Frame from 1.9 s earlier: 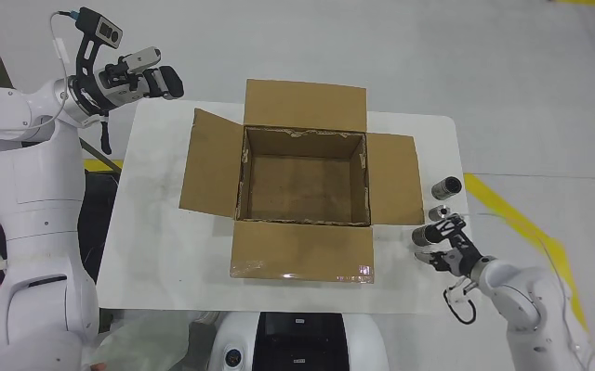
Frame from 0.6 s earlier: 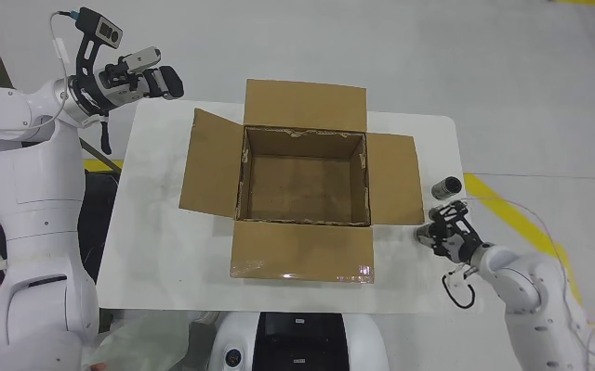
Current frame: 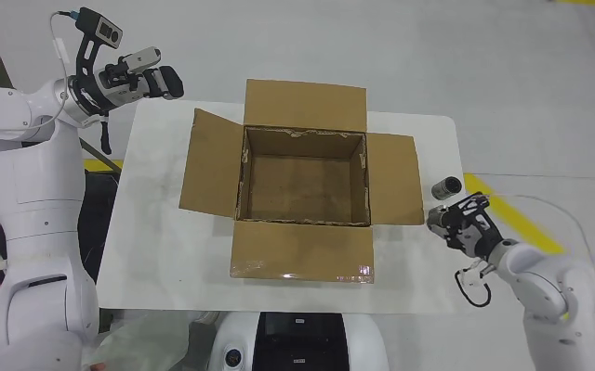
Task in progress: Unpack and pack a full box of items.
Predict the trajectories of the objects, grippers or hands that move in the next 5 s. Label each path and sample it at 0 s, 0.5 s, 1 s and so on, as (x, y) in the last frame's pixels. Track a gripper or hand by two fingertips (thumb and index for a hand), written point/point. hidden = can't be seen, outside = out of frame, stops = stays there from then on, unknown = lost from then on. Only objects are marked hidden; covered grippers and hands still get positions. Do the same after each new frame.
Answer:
dark metal sleeve: (443, 221) (463, 193) (417, 185) (368, 177) (321, 173) (296, 176) (288, 178) stops
robot's right gripper: (432, 225)/(451, 215) (450, 191)/(474, 180) (414, 186)/(436, 167) (357, 187)/(375, 165) (310, 173)/(327, 156) (283, 179)/(299, 164) (275, 184)/(290, 170) (273, 183)/(288, 169) (272, 184)/(290, 167) (268, 183)/(294, 158) (298, 182)/(329, 151)

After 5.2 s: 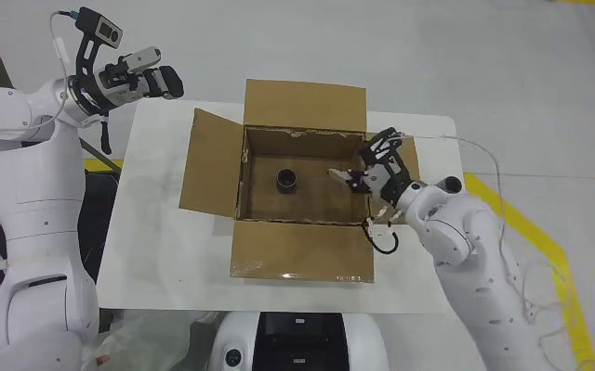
small silver metal cylinder: hidden (439, 213) (439, 213) (439, 213) (439, 213) (439, 213) (438, 214) (437, 214) (441, 206) (448, 192) (427, 169)
robot's right gripper: (327, 174)/(366, 145) (400, 169)/(444, 157) (439, 181)/(486, 179) (436, 198)/(477, 198) (431, 201)/(469, 205) (427, 205)/(461, 208) (425, 209)/(451, 209) (430, 210)/(442, 210) (434, 204)/(446, 203) (447, 189)/(461, 187) (425, 165)/(440, 159)

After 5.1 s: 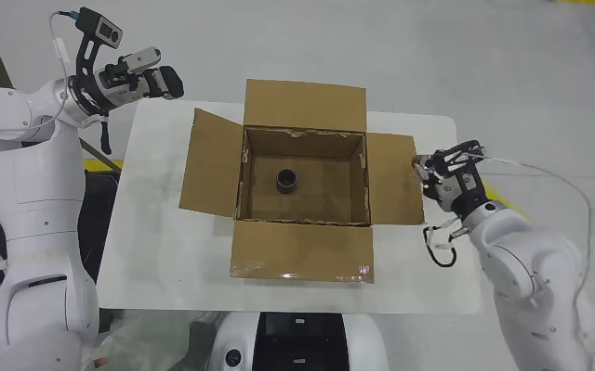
small silver metal cylinder: (421, 164) (363, 168) (322, 169) (317, 171) (313, 175) (311, 180) (310, 183) stops
robot's right gripper: (415, 163)/(430, 157) (345, 174)/(357, 163) (314, 170)/(324, 160) (311, 171)/(321, 162) (306, 177)/(316, 169) (304, 179)/(313, 172) (302, 183)/(311, 176) (297, 189)/(315, 173) (293, 186)/(320, 161) (303, 181)/(336, 152) (343, 166)/(381, 143)

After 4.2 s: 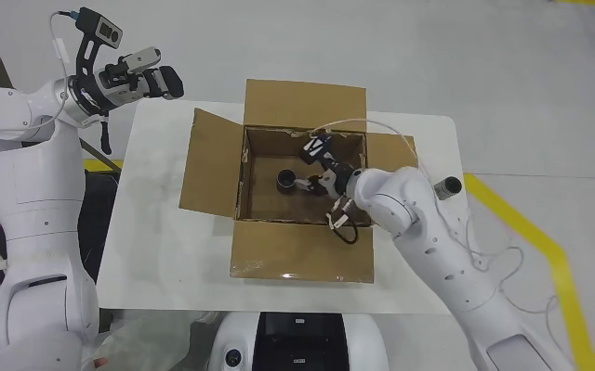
dark metal sleeve: (446, 188) (446, 188) (446, 188) (446, 188) (446, 188) (446, 188) (446, 188) (446, 188) (443, 185) (439, 182) (441, 173)
robot's right gripper: (293, 185)/(323, 157) (316, 175)/(351, 147) (362, 160)/(401, 141) (412, 153)/(453, 149) (441, 158)/(481, 166) (444, 168)/(481, 180) (436, 174)/(472, 187) (430, 178)/(462, 189) (434, 180)/(452, 185) (432, 176)/(449, 181) (433, 165)/(452, 168)

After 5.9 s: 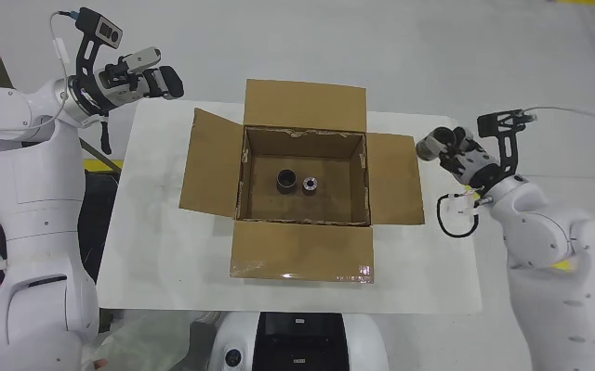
dark metal sleeve: (434, 145) (387, 154) (347, 158) (328, 164) (326, 166) (324, 168) (324, 168) (324, 168) (326, 168) (327, 169) (327, 173)
robot's right gripper: (426, 138)/(449, 134) (374, 150)/(397, 140) (334, 157)/(354, 144) (317, 164)/(336, 152) (314, 166)/(333, 156) (313, 163)/(332, 152) (313, 166)/(332, 155) (313, 166)/(332, 155) (313, 166)/(332, 155) (317, 169)/(335, 158) (315, 171)/(333, 162)

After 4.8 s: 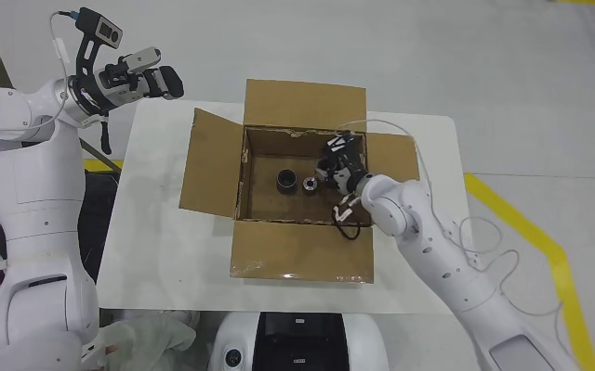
robot's right gripper: (315, 170)/(334, 160) (316, 173)/(334, 164) (304, 182)/(342, 161) (299, 187)/(339, 159) (328, 174)/(361, 153) (347, 174)/(374, 156) (352, 173)/(376, 158) (399, 171)/(403, 170) (441, 161)/(433, 173) (425, 172)/(419, 187) (416, 175)/(409, 186)

